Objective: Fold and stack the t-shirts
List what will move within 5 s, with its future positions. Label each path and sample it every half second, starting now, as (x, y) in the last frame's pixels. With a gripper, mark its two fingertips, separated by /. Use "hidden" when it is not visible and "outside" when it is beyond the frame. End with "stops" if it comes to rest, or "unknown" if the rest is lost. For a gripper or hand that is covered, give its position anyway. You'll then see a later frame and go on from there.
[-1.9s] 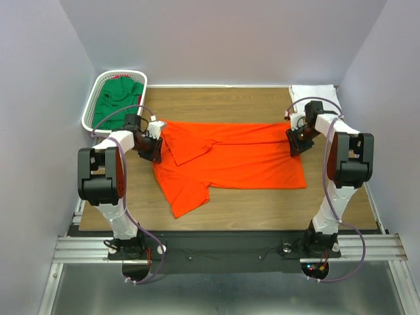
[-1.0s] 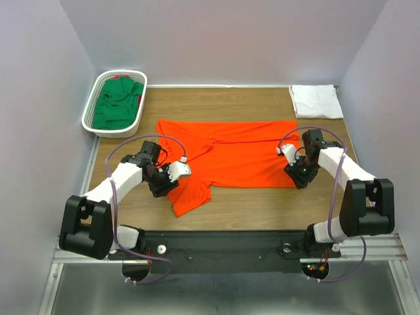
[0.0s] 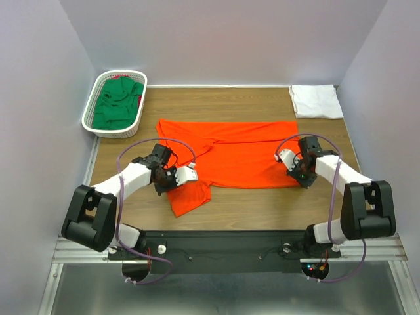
orange t-shirt: (224, 158) (226, 152) (229, 145) (230, 143) (230, 142) (230, 142) (231, 146) (232, 151) stops
robot's left gripper: (168, 190)/(168, 190) (169, 172)/(169, 172) (169, 148)/(169, 148) (172, 142)/(172, 142) (167, 134)/(173, 141) (160, 154)/(166, 161) (164, 165)/(164, 165) (158, 165)/(162, 170) (171, 179)/(175, 185) (173, 179)/(176, 184) (176, 178)/(177, 179)
robot's right gripper: (303, 186)/(303, 186) (307, 166)/(307, 166) (306, 146)/(306, 146) (302, 145)/(302, 145) (299, 145)/(305, 140) (303, 154)/(310, 151) (303, 158)/(303, 158) (305, 159)/(313, 157) (243, 166)/(247, 164) (209, 178)/(215, 177) (202, 174)/(205, 174)

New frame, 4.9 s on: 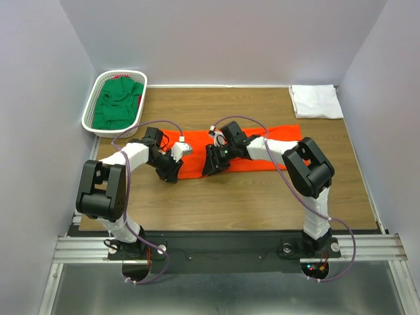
robot's left gripper: (175, 178)/(177, 181) (179, 176)/(179, 176) (181, 151)/(181, 151) (175, 177)/(179, 182) (174, 175)/(179, 180) (174, 179)/(178, 183) (173, 179)/(179, 183) (176, 178)/(176, 178) (176, 166)/(180, 169) (177, 155)/(185, 164) (191, 154)/(198, 163)
robot's right gripper: (202, 174)/(208, 174) (203, 173)/(203, 173) (205, 144)/(207, 144) (205, 170)/(211, 170) (203, 176)/(208, 177) (204, 177)/(204, 177) (204, 175)/(204, 175) (203, 172)/(203, 172) (204, 159)/(204, 159) (206, 147)/(206, 147) (208, 142)/(208, 142)

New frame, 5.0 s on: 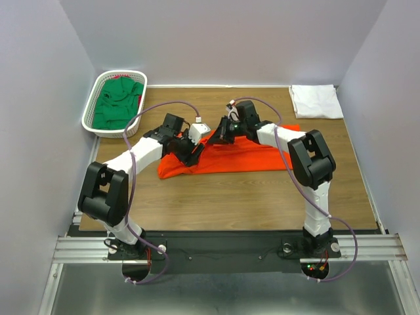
robot's left gripper: (191, 154)/(198, 163) (197, 157)/(203, 165) (196, 163)/(198, 166) (191, 152)/(191, 152) (189, 142)/(196, 151) (194, 158)/(201, 167) (194, 161)/(200, 168) (195, 159)/(202, 167) (196, 161)/(196, 161) (192, 143)/(192, 143) (187, 140)/(187, 140)

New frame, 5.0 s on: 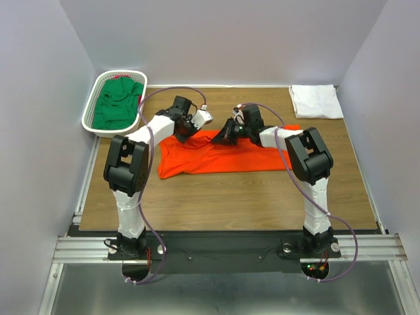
robot's left gripper: (186, 139)/(186, 139) (186, 127)/(190, 132) (182, 134)/(187, 139) (178, 148)/(183, 152) (181, 124)/(188, 129) (184, 126)/(190, 131) (187, 130)/(190, 132) (189, 131)/(189, 131) (196, 143)/(196, 143) (187, 129)/(188, 129) (189, 128)/(189, 128)
robot's right gripper: (211, 141)/(211, 141) (217, 140)/(222, 144) (255, 137)/(258, 138) (276, 158)/(278, 159) stops

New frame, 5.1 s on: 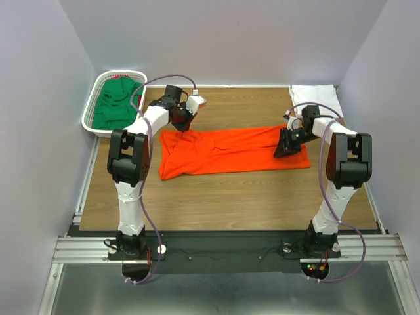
orange t-shirt: (232, 151) (232, 151) (232, 151) (234, 153) (233, 164) (223, 164) (222, 165) (217, 167) (217, 166) (217, 156) (220, 139)
robot's left gripper: (189, 129)/(189, 129) (197, 139)/(197, 139) (195, 152)/(197, 155) (192, 155)/(194, 156) (198, 116)/(200, 117) (193, 112)/(198, 115) (196, 138)/(198, 139) (202, 132)/(207, 134) (200, 140)/(204, 141) (204, 132)/(207, 133) (195, 120)/(201, 124)
robot's right gripper: (274, 156)/(277, 157) (274, 156)/(277, 156) (277, 128)/(281, 128) (280, 146)/(282, 146) (256, 191)/(258, 191) (238, 171)/(239, 170) (237, 189)/(238, 189) (224, 165)/(226, 165) (229, 138)/(231, 137) (230, 126)/(232, 126) (228, 117)/(238, 116)

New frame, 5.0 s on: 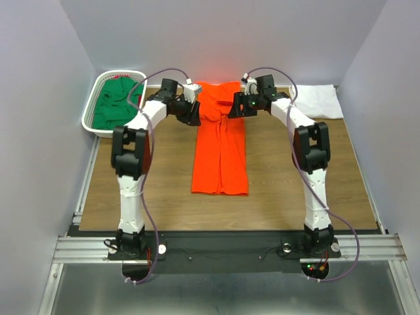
orange t-shirt: (220, 139) (220, 139) (220, 139) (220, 139) (218, 144) (217, 137) (217, 130) (217, 128) stops
robot's left gripper: (195, 121)/(201, 124) (184, 157)/(187, 168) (195, 183)/(194, 196) (197, 190)/(197, 190) (196, 194)/(196, 194) (197, 173)/(197, 173) (196, 132)/(196, 132) (193, 119)/(195, 127) (192, 153)/(193, 163) (196, 160)/(196, 168) (196, 154)/(196, 154)
robot's right gripper: (228, 117)/(238, 116) (232, 171)/(235, 164) (241, 196)/(243, 188) (241, 194)/(242, 193) (244, 197)/(244, 197) (241, 164)/(241, 164) (240, 135)/(240, 135) (244, 131)/(249, 124) (235, 165)/(238, 159) (236, 166)/(237, 163) (238, 157)/(238, 157)

